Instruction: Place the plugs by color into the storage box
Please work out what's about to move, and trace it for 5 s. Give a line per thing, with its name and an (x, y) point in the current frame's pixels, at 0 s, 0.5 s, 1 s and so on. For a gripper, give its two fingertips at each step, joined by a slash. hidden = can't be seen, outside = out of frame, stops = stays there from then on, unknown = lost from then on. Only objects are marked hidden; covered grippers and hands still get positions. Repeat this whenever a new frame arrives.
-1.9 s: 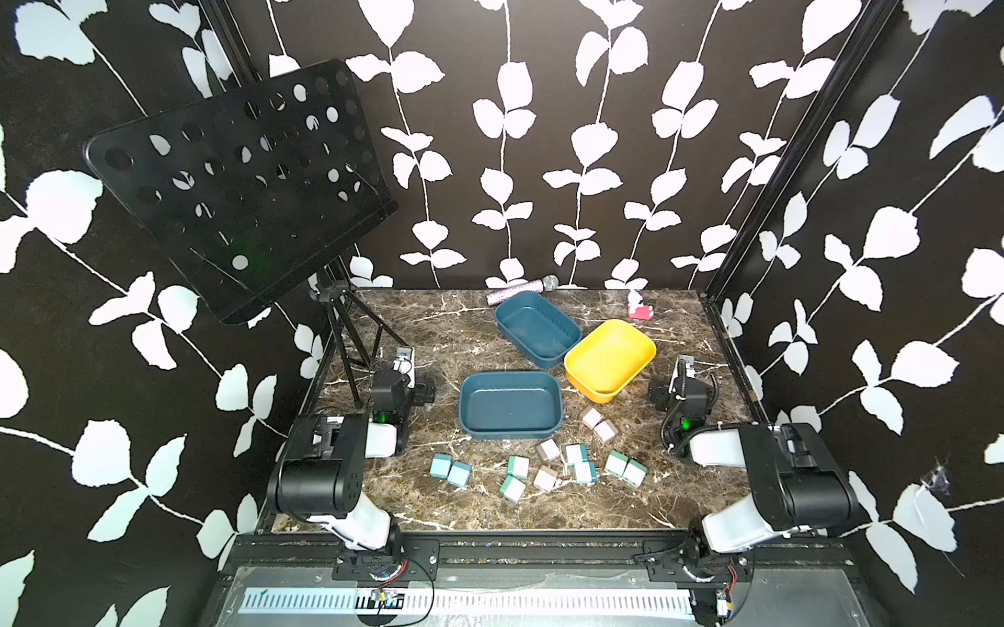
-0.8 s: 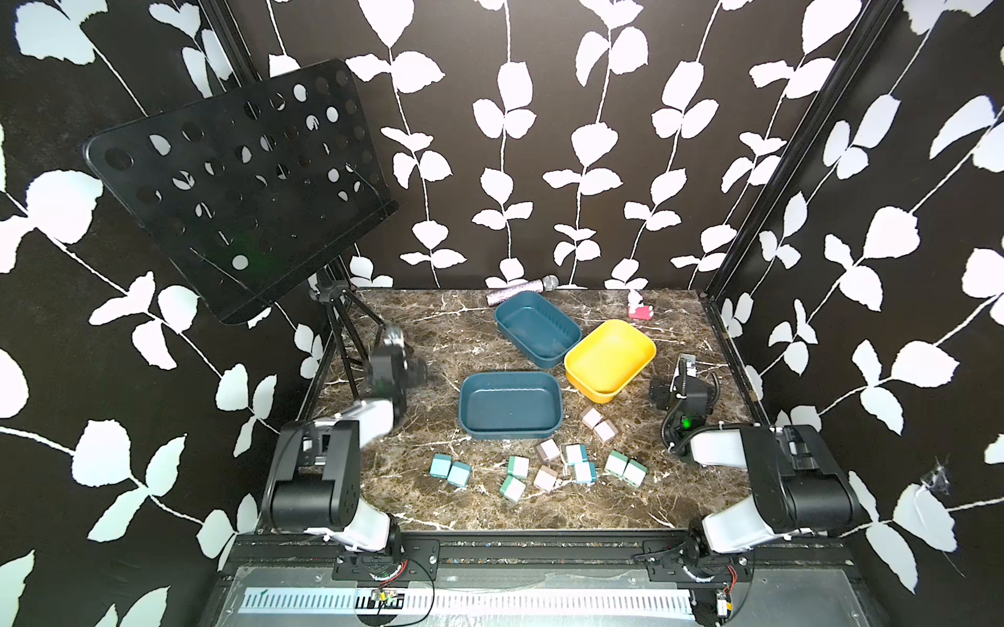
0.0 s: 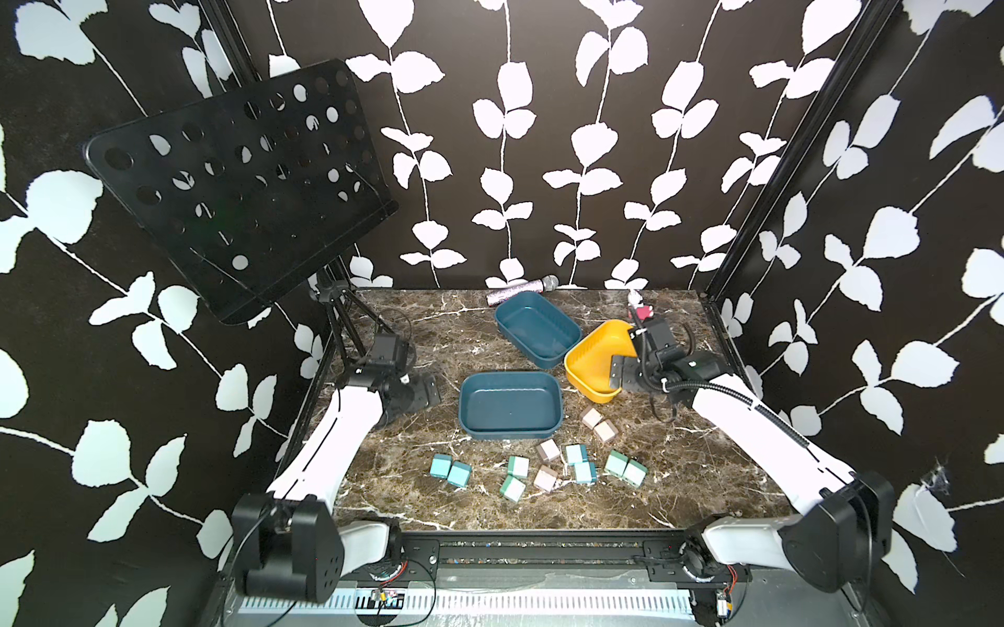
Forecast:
light blue plug 1: (441, 466) (441, 467) (442, 467) hidden (430, 459) (430, 459) hidden hidden hidden hidden (477, 400)
robot's left gripper: (396, 411)/(434, 397) (428, 463)/(458, 458) (434, 467)/(460, 460) (418, 476)/(444, 469) (422, 474)/(439, 470) (418, 460)/(447, 455) (424, 470)/(442, 467) (424, 440)/(440, 439) (448, 396)/(463, 395) (471, 403)/(486, 401) (470, 409)/(488, 408)
robot's right gripper: (613, 370)/(654, 375) (594, 396)/(634, 402) (588, 402)/(627, 408) (584, 403)/(623, 409) (582, 405)/(621, 410) stops

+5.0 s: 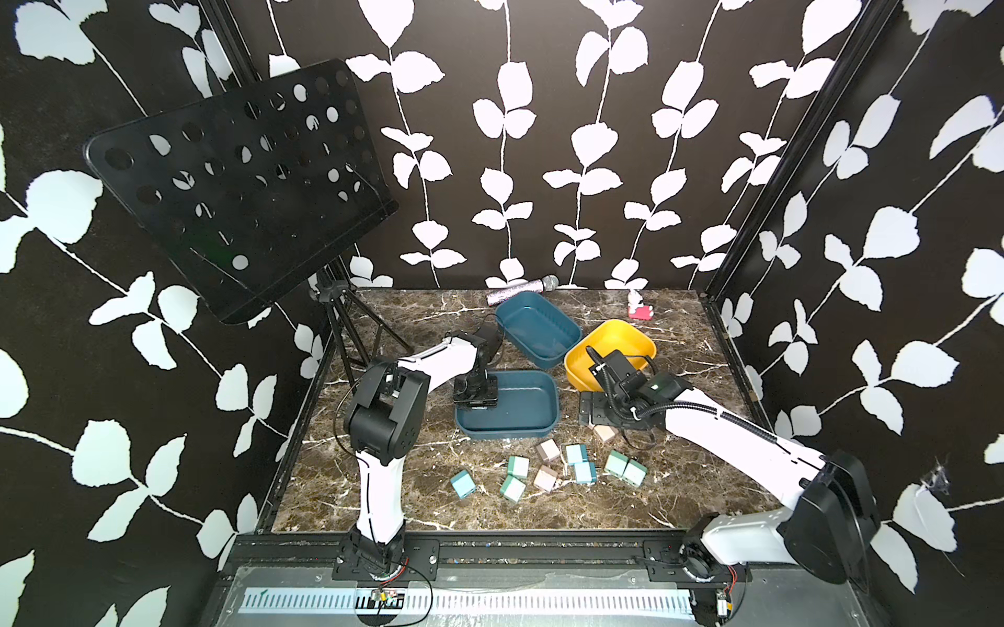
light blue plug 2: (463, 484) (463, 484) (463, 484) (463, 484) (462, 485) (457, 483) (463, 451) (484, 410) (500, 394) stops
robot's left gripper: (470, 409)/(489, 408) (467, 386)/(497, 382) (439, 452)/(470, 440) (449, 498)/(481, 484) (455, 497)/(476, 490) (451, 495)/(468, 491) (447, 466)/(465, 464) (483, 405)/(500, 405) (495, 404)/(510, 403) (490, 396)/(510, 396) (490, 377)/(514, 376)

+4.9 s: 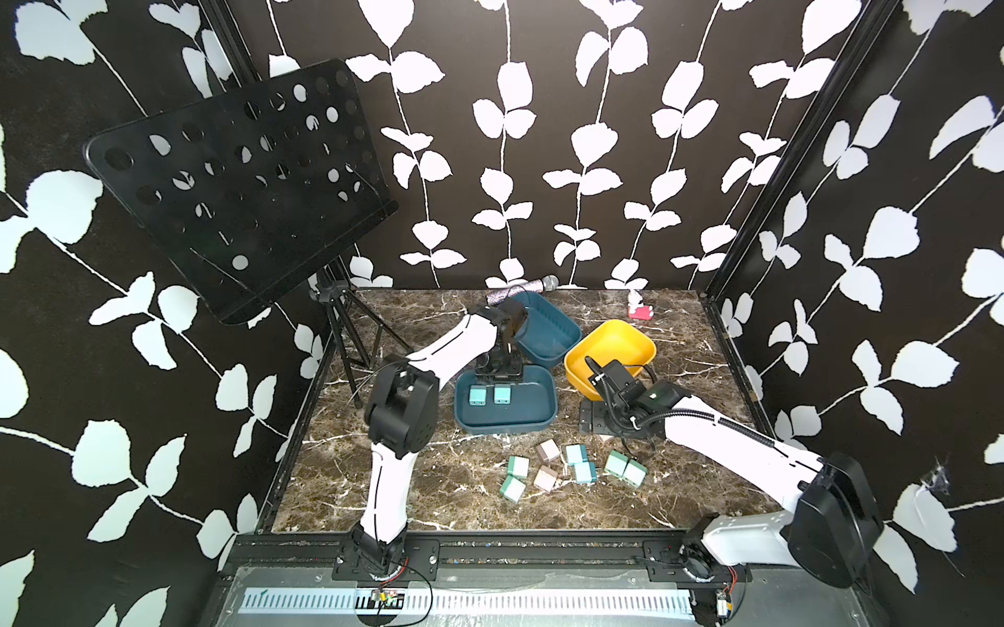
light blue plug 1: (479, 397) (479, 397) (479, 397) (473, 397) (462, 398) stops
light blue plug 2: (502, 395) (502, 395) (502, 395) (496, 396) (486, 398) stops
teal storage box: (505, 400) (505, 400) (505, 400) (498, 401) (486, 404) (479, 406) stops
robot's left gripper: (490, 381)/(514, 381) (468, 399)/(493, 396) (448, 412)/(473, 407) (428, 423)/(452, 416) (410, 427)/(434, 416) (417, 418)/(440, 407) (420, 418)/(443, 408) (422, 418)/(445, 408) (422, 421)/(446, 411) (422, 428)/(445, 418) (422, 429)/(445, 420)
robot's right gripper: (580, 420)/(619, 424) (574, 442)/(610, 441) (575, 454)/(610, 452) (580, 450)/(615, 449) (577, 452)/(611, 451) (580, 460)/(612, 452) (578, 459)/(607, 449) (580, 446)/(608, 434) (568, 424)/(600, 420) (555, 435)/(585, 453) (558, 430)/(576, 446)

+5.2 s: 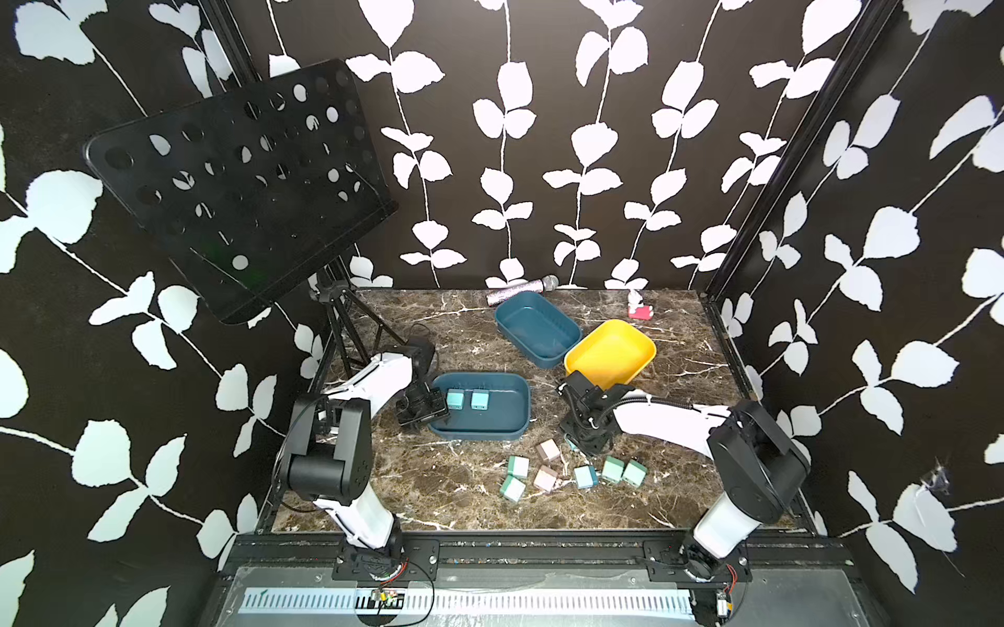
light blue plug 3: (574, 440) hidden hidden hidden (504, 400) stops
light blue plug 4: (585, 477) (585, 477) (585, 477) (585, 477) (585, 477) (585, 477) (585, 477) (585, 476) (581, 469) (576, 454) (576, 453)
robot's left gripper: (421, 433)/(445, 424) (422, 433)/(446, 424) (414, 425)/(440, 417) (406, 416)/(432, 408) (404, 418)/(430, 410) (402, 421)/(429, 411) (409, 389)/(435, 381) (421, 397)/(446, 389) stops
robot's right gripper: (563, 432)/(579, 446) (564, 434)/(577, 442) (543, 409)/(557, 411) (489, 404)/(504, 403) (497, 405)/(511, 405) (490, 405)/(514, 405) (545, 375)/(572, 383) (570, 450)/(597, 472) (557, 457)/(582, 479) (558, 436)/(584, 455) (551, 417)/(577, 427)

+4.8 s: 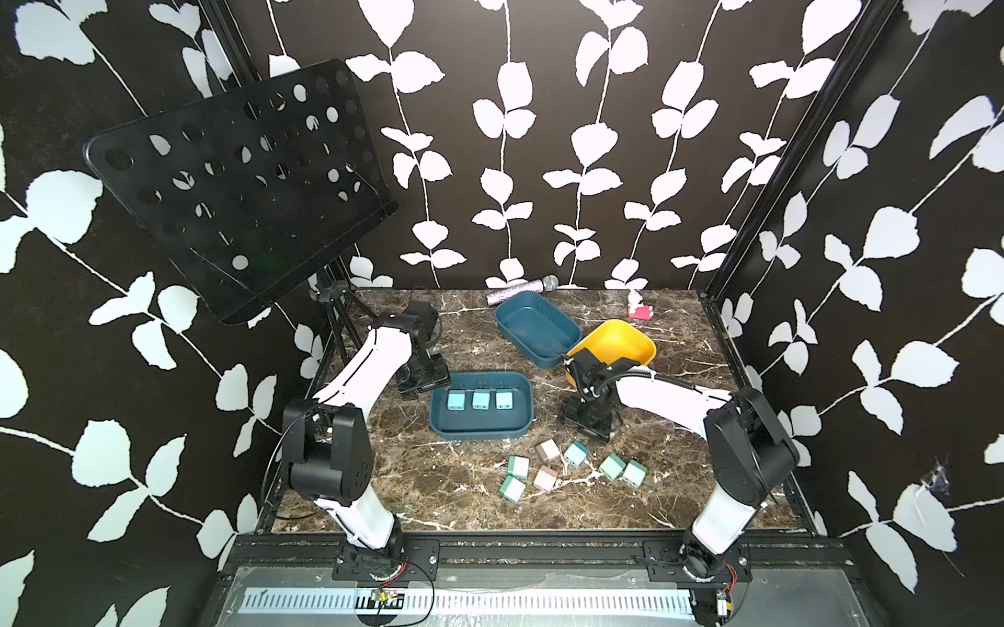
light blue plug 1: (457, 400) (457, 400) (457, 400) (457, 400) (457, 400) (457, 400) (457, 400) (457, 400) (457, 400) (428, 402) (406, 403)
light blue plug 2: (480, 400) (480, 400) (480, 400) (480, 400) (480, 400) (480, 400) (480, 400) (480, 400) (480, 400) (452, 401) (430, 401)
light blue plug 3: (504, 400) (504, 400) (504, 400) (504, 400) (504, 400) hidden hidden hidden (505, 400) (478, 400) (457, 400)
light blue plug 4: (576, 453) (576, 453) (576, 453) (579, 454) (543, 406) (501, 403) (493, 411) (493, 416) (493, 417) (464, 418) (442, 419)
teal storage box: (482, 406) (482, 406) (482, 406) (482, 406) (482, 406) (482, 406) (482, 406) (482, 406) (481, 406) (450, 407) (427, 408)
robot's left gripper: (419, 397)/(444, 389) (419, 397)/(444, 388) (421, 398)/(445, 389) (422, 404)/(446, 394) (415, 394)/(439, 384) (407, 390)/(431, 379) (406, 398)/(431, 387) (413, 408)/(437, 396) (417, 415)/(440, 404) (398, 424)/(420, 413) (366, 394)/(388, 378)
robot's right gripper: (556, 428)/(583, 441) (562, 423)/(593, 431) (557, 446)/(588, 456) (569, 455)/(585, 461) (535, 398)/(550, 400) (488, 409)/(502, 408) (482, 416)/(497, 415) (482, 424)/(501, 422) (475, 421)/(501, 419) (520, 353)/(551, 361) (574, 378)/(606, 388)

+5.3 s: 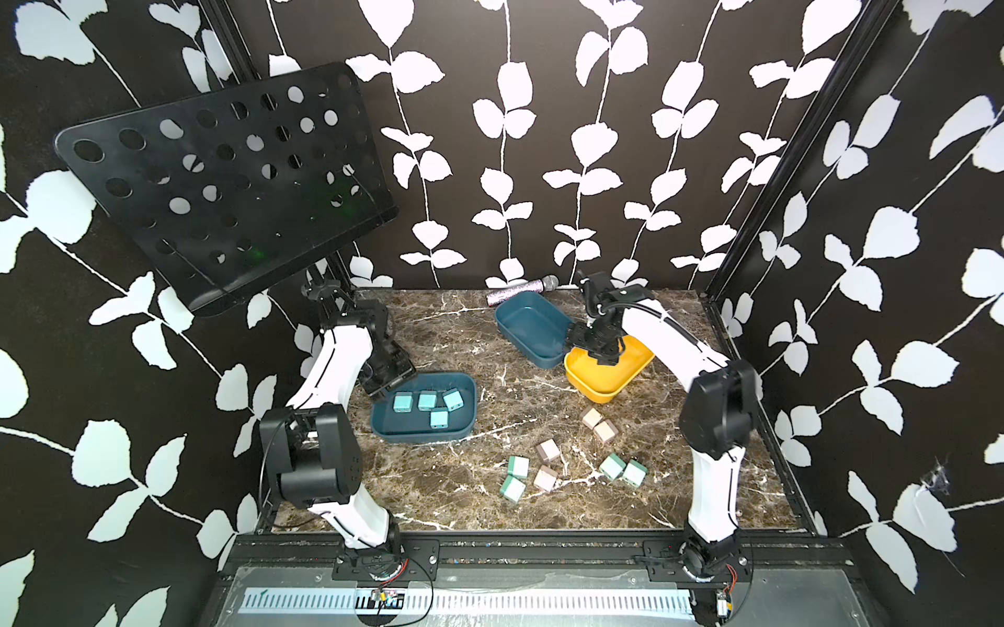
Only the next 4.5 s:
yellow storage box: (610, 361) (607, 364) (624, 374) (641, 383) stops
robot's left gripper: (389, 402)/(412, 386) (394, 415)/(416, 399) (404, 410)/(426, 394) (407, 409)/(429, 393) (408, 409)/(430, 393) (408, 420)/(430, 403) stops
robot's right gripper: (563, 352)/(593, 361) (572, 376)/(590, 382) (626, 395)/(648, 403) (628, 385)/(652, 393) (550, 431)/(580, 423) (571, 434)/(599, 412) (572, 433)/(596, 411) (573, 430)/(596, 411) (572, 422)/(591, 411) (561, 421)/(581, 416)

